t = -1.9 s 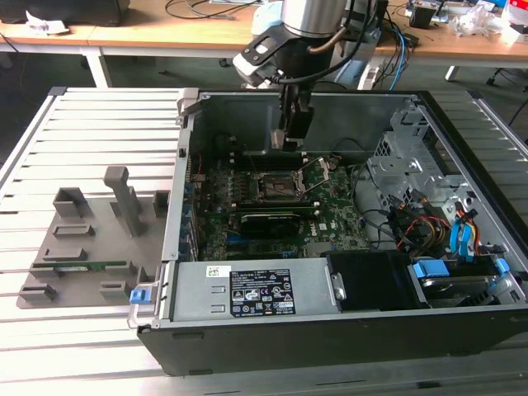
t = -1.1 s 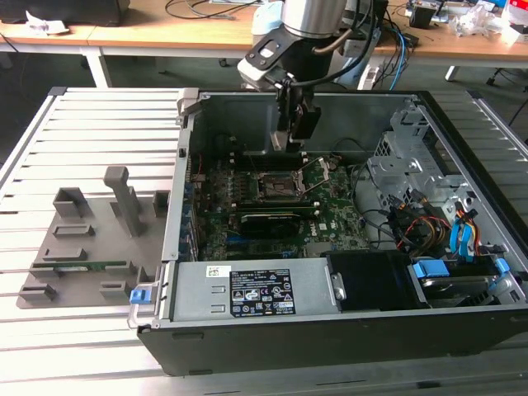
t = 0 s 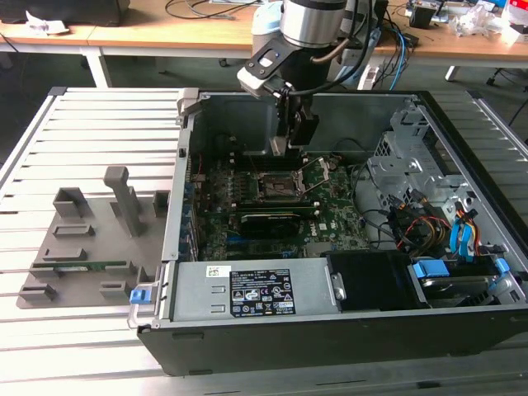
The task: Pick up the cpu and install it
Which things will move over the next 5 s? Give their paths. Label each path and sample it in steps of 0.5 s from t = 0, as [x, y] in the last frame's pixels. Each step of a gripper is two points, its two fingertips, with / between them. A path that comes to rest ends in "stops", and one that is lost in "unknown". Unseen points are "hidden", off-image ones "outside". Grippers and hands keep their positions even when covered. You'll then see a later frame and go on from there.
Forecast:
square silver cpu chip: [282, 146] [282, 148] [282, 150] [281, 151] [281, 153] [281, 156] [280, 159] [280, 161] [280, 164] [280, 167] [279, 170]
gripper: [289, 163]/[283, 146] [289, 165]/[283, 148] [288, 167]/[282, 149] [288, 168]/[282, 150] [288, 170]/[282, 152] [287, 173]/[282, 155] [287, 175]/[282, 158] [287, 178]/[281, 160] [286, 180]/[281, 163] [286, 183]/[281, 165] [286, 186]/[280, 168]

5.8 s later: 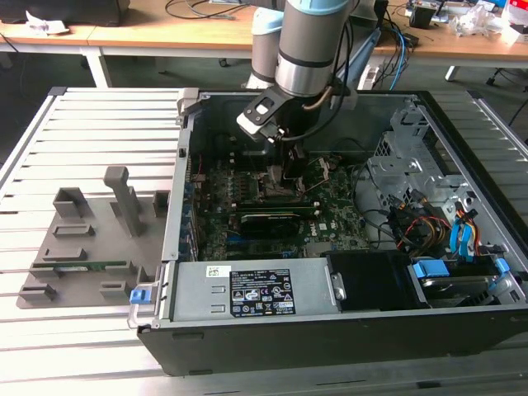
square silver cpu chip: [279, 174] [279, 177] [279, 179] [279, 181] [279, 182] stops
gripper: [285, 189]/[280, 172] [285, 192]/[280, 174] [285, 193]/[280, 176] [283, 195]/[280, 178] [283, 197]/[280, 180] [282, 199]/[279, 182] [280, 198]/[277, 181] [281, 199]/[278, 182] [281, 200]/[278, 183] [281, 201]/[278, 181] [281, 191]/[278, 174]

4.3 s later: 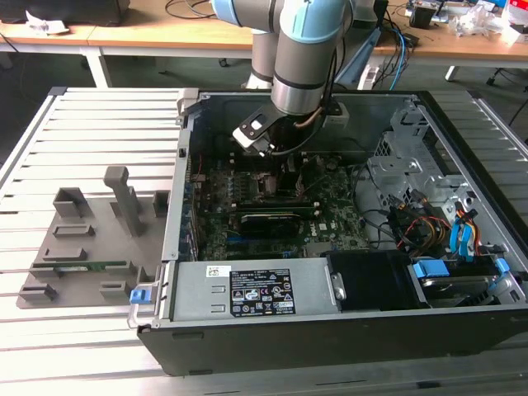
gripper: [281, 200]/[278, 183] [282, 197]/[278, 177] [278, 181]/[278, 181] [278, 179]/[278, 179] [279, 172]/[279, 172] [280, 163]/[280, 163] [281, 154]/[281, 154] [281, 154]/[281, 154] [281, 154]/[281, 154] [288, 154]/[288, 153] [310, 153]/[310, 153]

